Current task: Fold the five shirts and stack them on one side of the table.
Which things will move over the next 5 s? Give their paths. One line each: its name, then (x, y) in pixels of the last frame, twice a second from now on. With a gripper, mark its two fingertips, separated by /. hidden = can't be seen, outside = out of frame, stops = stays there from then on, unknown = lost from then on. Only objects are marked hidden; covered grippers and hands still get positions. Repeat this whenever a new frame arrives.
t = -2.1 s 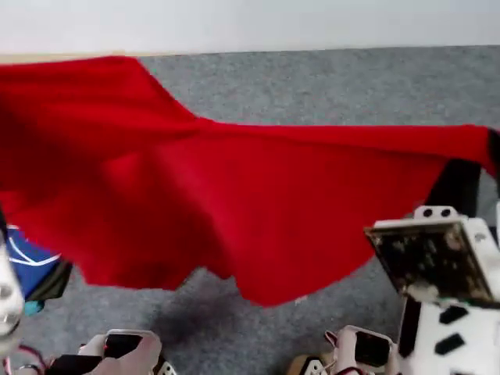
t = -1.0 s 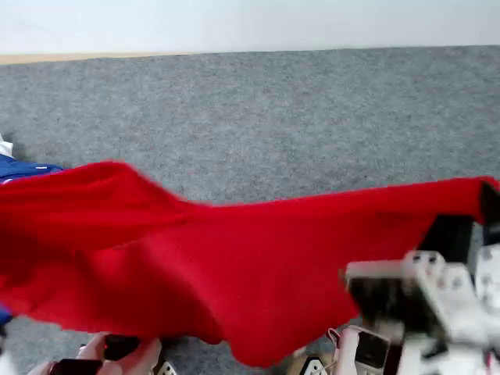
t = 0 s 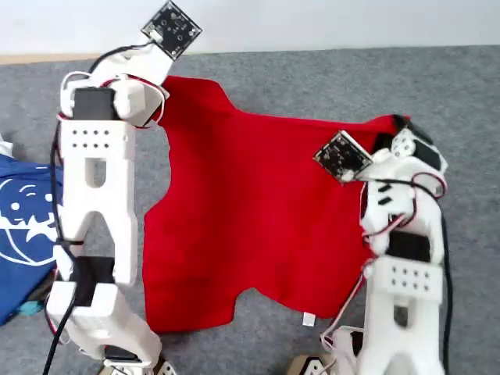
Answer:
red T-shirt: (254, 202) (254, 189) (252, 183) (248, 188) (245, 207) (244, 224) (244, 233) (247, 238) stops
left gripper: (148, 104)/(143, 99) (152, 103)/(146, 98) (142, 90)/(137, 85) (132, 96)/(127, 91) (123, 124)/(119, 119) (124, 166)/(122, 160) (134, 216)/(134, 209) (154, 264)/(154, 257) (165, 283)/(166, 274) (159, 279)/(158, 267) (134, 257)/(122, 245)
right gripper: (387, 122)/(395, 116) (387, 79)/(394, 73) (377, 82)/(384, 77) (369, 98)/(376, 93) (362, 137)/(369, 134) (359, 167)/(365, 166) (359, 180)/(364, 182) (360, 185)/(365, 187) (359, 191)/(364, 194) (357, 194)/(362, 197) (353, 201)/(358, 204)

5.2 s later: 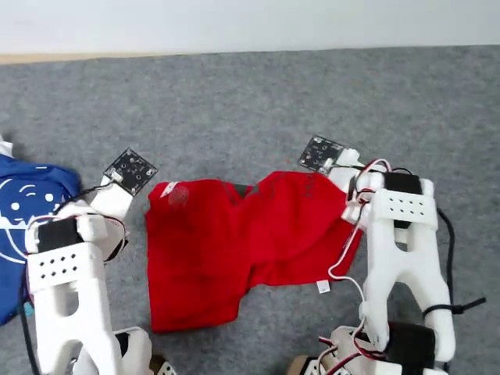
left gripper: (123, 248)/(108, 236) (122, 244)/(106, 234) (112, 245)/(95, 237) (112, 245)/(95, 237) (112, 245)/(95, 237) (112, 246)/(95, 238) (113, 247)/(96, 239) (113, 248)/(96, 240) (114, 249)/(97, 241) (114, 251)/(97, 242) (116, 253)/(98, 243)
right gripper: (351, 204)/(356, 207) (359, 223)/(364, 226) (367, 235)/(373, 238) (367, 238)/(373, 242) (375, 247)/(380, 251) (366, 258)/(377, 276) (361, 249)/(373, 268) (355, 241)/(370, 259) (358, 226)/(370, 246) (367, 207)/(374, 229) (371, 196)/(374, 214)

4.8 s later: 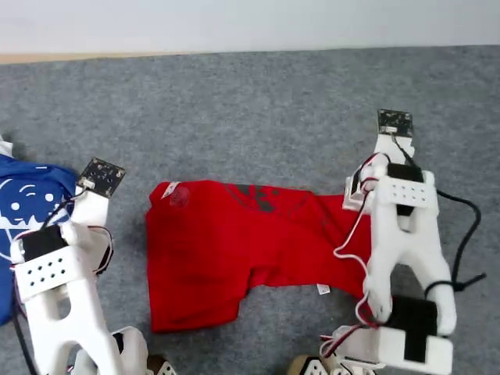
red T-shirt: (255, 248) (255, 248) (256, 245) (259, 241) (264, 238) stops
left gripper: (115, 252)/(98, 243) (117, 255)/(98, 244) (118, 255)/(98, 245) (118, 256)/(98, 245) (116, 254)/(98, 244) (118, 258)/(97, 245) (149, 265)/(130, 247) (188, 276)/(178, 254) (205, 286)/(200, 263) (210, 291)/(207, 269) (215, 292)/(213, 274)
right gripper: (373, 195)/(377, 219) (368, 196)/(370, 206) (373, 187)/(374, 194) (378, 180)/(379, 186) (384, 177)/(386, 184) (394, 172)/(395, 185) (400, 183)/(400, 201) (432, 227)/(432, 245) (461, 266)/(462, 284) (476, 291)/(478, 308) (488, 311)/(491, 328)

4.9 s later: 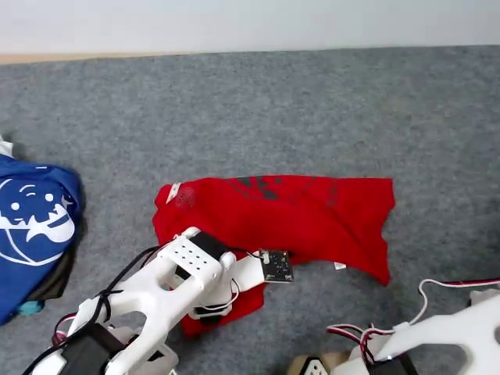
left gripper: (215, 295)/(212, 274) (214, 281)/(213, 275) (224, 257)/(223, 251) (204, 232)/(198, 222) (206, 225)/(199, 214) (204, 218)/(200, 212) (207, 222)/(203, 215) (215, 243)/(213, 225) (217, 274)/(216, 252) (215, 293)/(213, 272) (215, 300)/(211, 281)

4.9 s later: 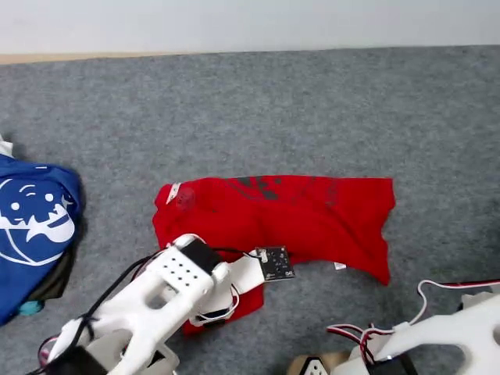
red T-shirt: (266, 237) (266, 237) (266, 237) (266, 237) (266, 237) (266, 237) (266, 237) (267, 236) (269, 231) (272, 224) (273, 221)
left gripper: (215, 301)/(211, 281) (215, 297)/(211, 281) (215, 296)/(212, 281) (215, 299)/(212, 283) (216, 301)/(213, 285) (216, 303)/(213, 287) (215, 300)/(213, 291) (216, 292)/(214, 286) (219, 273)/(217, 267) (215, 248)/(212, 243) (206, 232)/(202, 227)

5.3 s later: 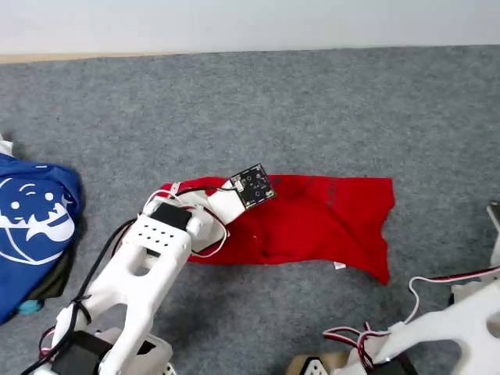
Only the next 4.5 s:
left gripper: (207, 236)/(203, 231) (197, 231)/(193, 227) (198, 227)/(194, 222) (195, 212)/(189, 205) (193, 218)/(182, 206) (186, 221)/(173, 208) (179, 223)/(165, 209) (165, 223)/(149, 209) (122, 212)/(104, 204) (90, 225)/(72, 221)
right gripper: (473, 302)/(475, 320) (473, 302)/(475, 320) (470, 299)/(472, 316) (470, 299)/(472, 316) (470, 299)/(472, 316) (470, 299)/(472, 316) (470, 299)/(472, 316) (466, 295)/(469, 313) (443, 270)/(445, 288) (404, 230)/(405, 249)

